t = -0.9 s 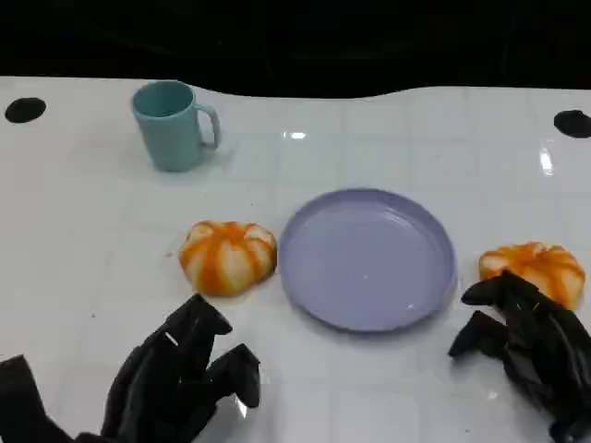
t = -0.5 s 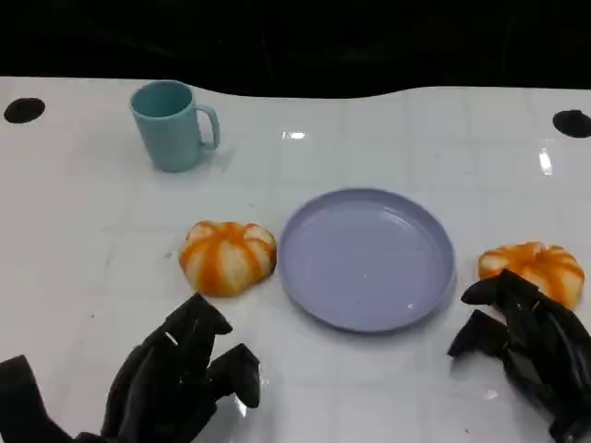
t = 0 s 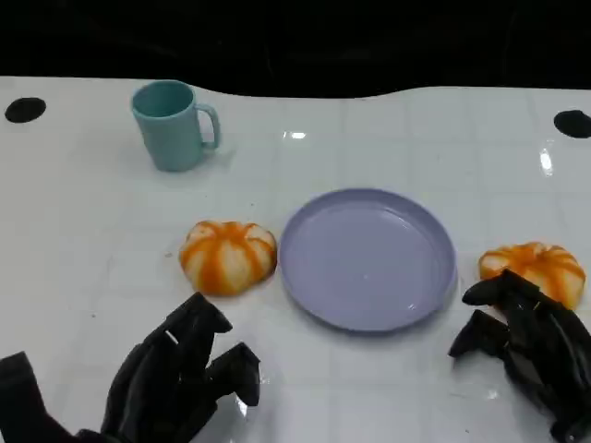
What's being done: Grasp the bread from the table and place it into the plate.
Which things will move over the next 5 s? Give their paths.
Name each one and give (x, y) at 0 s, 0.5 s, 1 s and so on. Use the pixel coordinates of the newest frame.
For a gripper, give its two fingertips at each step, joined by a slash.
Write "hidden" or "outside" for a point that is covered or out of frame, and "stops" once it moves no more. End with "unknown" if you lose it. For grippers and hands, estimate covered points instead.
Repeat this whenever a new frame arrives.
orange-striped bread roll: (228, 258) (228, 258) (228, 258) (228, 258) (228, 258) (228, 258) (228, 256) (226, 250) (233, 211) (283, 173) (342, 169)
left gripper: (252, 403)/(231, 328) (263, 389)/(241, 317) (250, 357)/(244, 276) (236, 326)/(248, 234) (225, 298)/(250, 203) (226, 286)/(248, 217) (228, 281)/(244, 226) (227, 276)/(241, 223) (240, 241)/(243, 189) (288, 207)/(290, 153) (341, 203)/(350, 148)

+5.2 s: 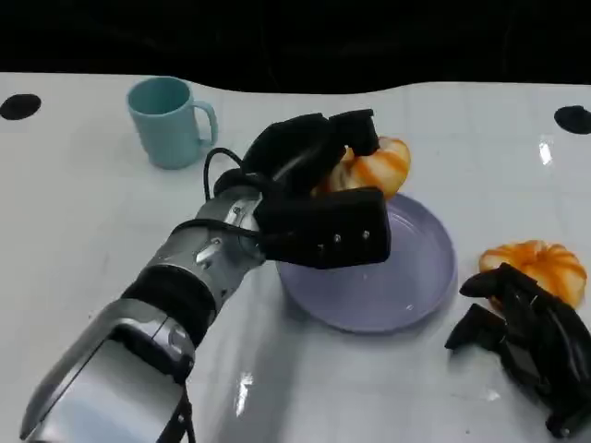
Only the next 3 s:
orange-striped bread roll: (362, 174) (371, 221) (392, 283) (382, 283) stops
left gripper: (358, 206)/(370, 151) (361, 246)/(388, 195) (356, 247)/(383, 181) (361, 224)/(383, 155) (349, 190)/(351, 127) (302, 241)/(286, 169) (266, 336)/(243, 260)

